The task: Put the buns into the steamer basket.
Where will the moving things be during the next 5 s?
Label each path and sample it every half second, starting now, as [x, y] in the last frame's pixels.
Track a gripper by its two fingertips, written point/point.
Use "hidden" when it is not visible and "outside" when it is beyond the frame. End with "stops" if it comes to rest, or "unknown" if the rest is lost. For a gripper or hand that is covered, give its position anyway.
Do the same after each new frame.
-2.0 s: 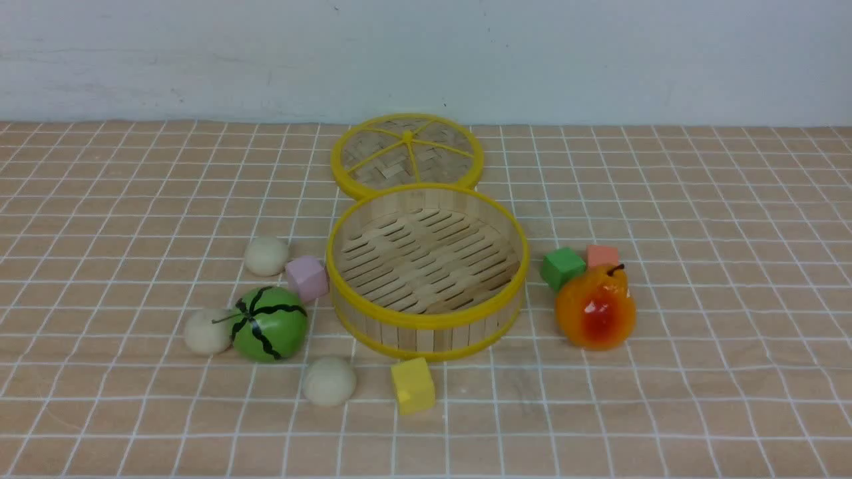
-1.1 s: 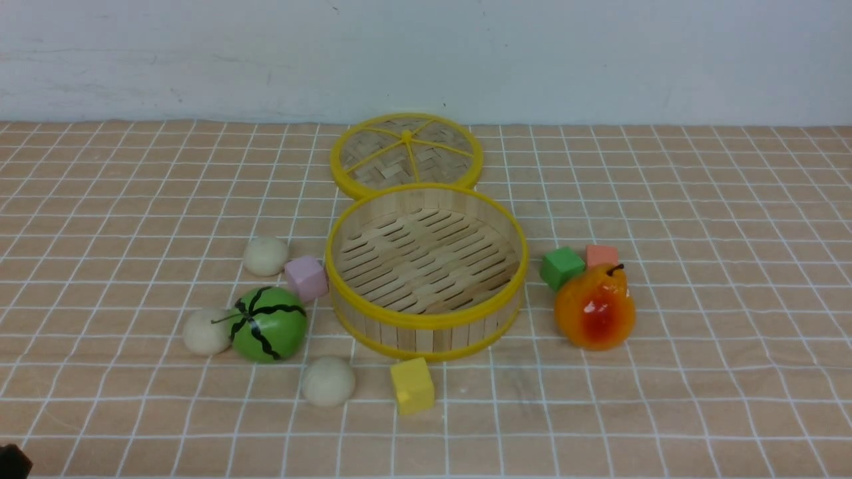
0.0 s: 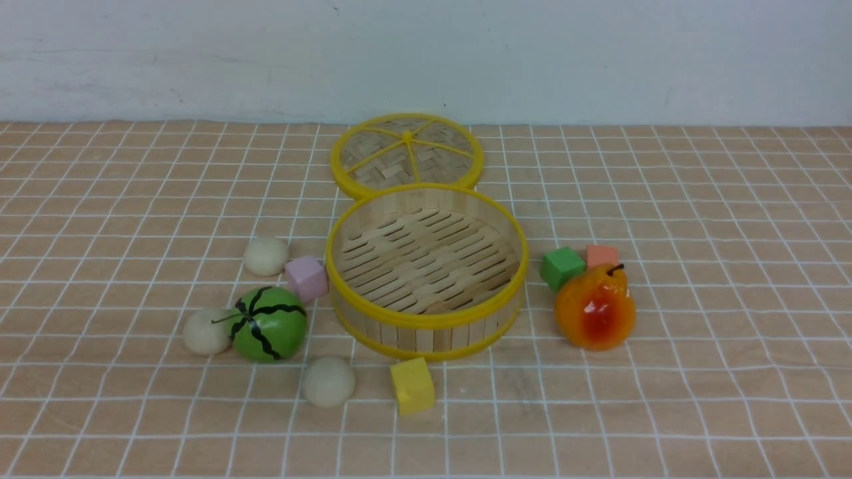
white bun: [329, 382] [329, 382] [329, 382] [329, 382] [329, 382] [329, 382] [328, 385] [331, 376] [343, 341] [358, 306] [385, 274]
robot's left gripper: outside [24, 256]/[41, 252] [161, 263]/[177, 260] [259, 253]/[285, 252] [281, 273]/[307, 271] [321, 333]/[346, 331] [327, 355]/[351, 353] [337, 359]/[343, 359] [340, 344]/[340, 344] [362, 267]/[362, 267] [392, 201]/[392, 201]

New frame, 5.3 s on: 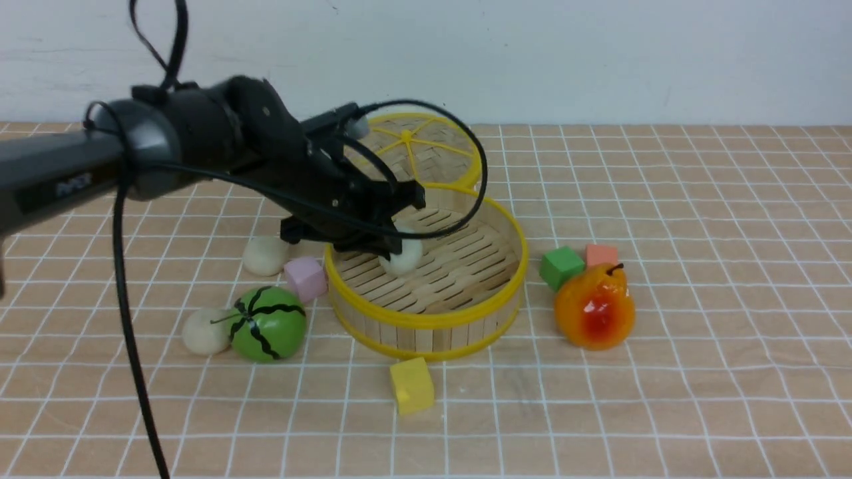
white bun: [208, 331] [208, 331] [208, 331] [208, 331] [208, 331] [206, 334] [210, 275] [360, 212] [462, 233] [468, 267] [471, 262]
robot's left gripper: [402, 223]/[404, 222] [396, 243]/[415, 237] [357, 190]/[391, 189] [150, 193]/[176, 189] [194, 289]/[218, 281] [206, 306]/[228, 299] [211, 286]/[211, 286] [378, 127]/[378, 127] [483, 231]/[487, 231] [460, 226]/[497, 221] [339, 143]/[382, 149]

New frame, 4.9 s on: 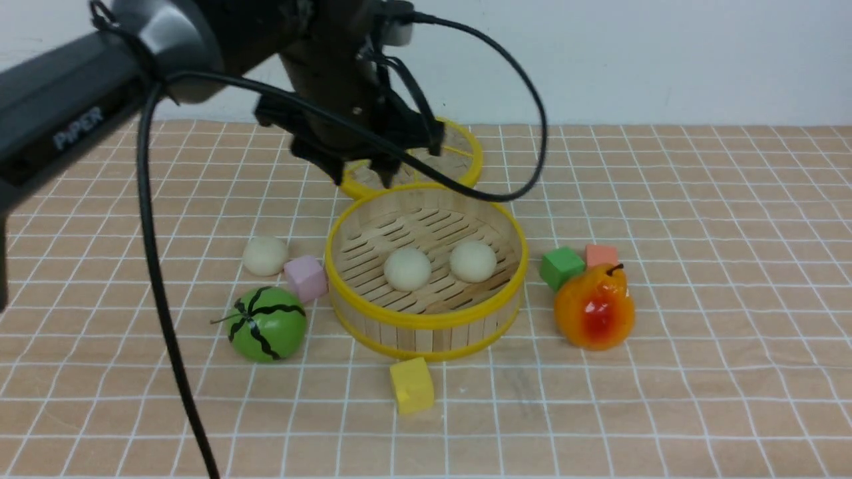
white bun: [266, 255] [266, 255] [267, 246] [267, 237] [268, 228] [335, 225] [402, 223] [417, 218] stops
robot's left gripper: [366, 150]/[410, 157] [215, 154]/[248, 148] [255, 214]/[277, 209] [266, 233]/[284, 228] [278, 196]/[278, 196] [387, 157]/[387, 157] [423, 186]/[428, 186] [393, 182]/[429, 179] outside [56, 183]/[56, 183] [24, 446]/[24, 446]

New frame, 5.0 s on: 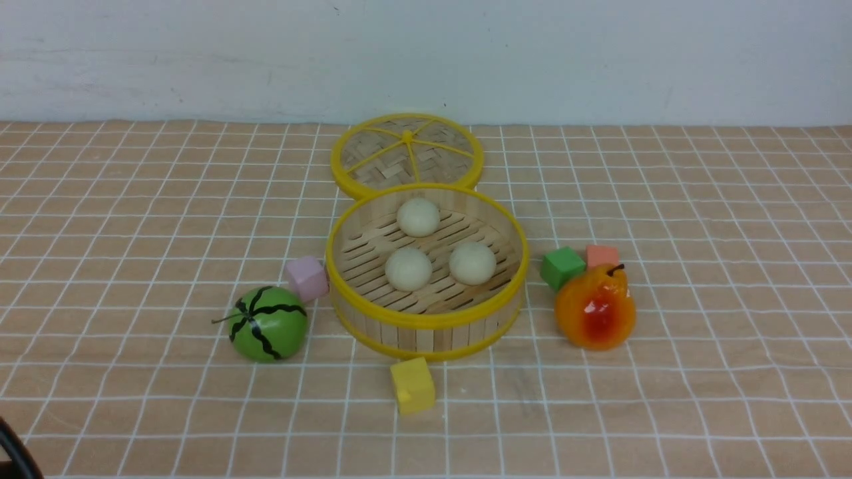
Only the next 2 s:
robot's left gripper: [24, 446]/[24, 446] [26, 430]/[26, 430] outside outside outside

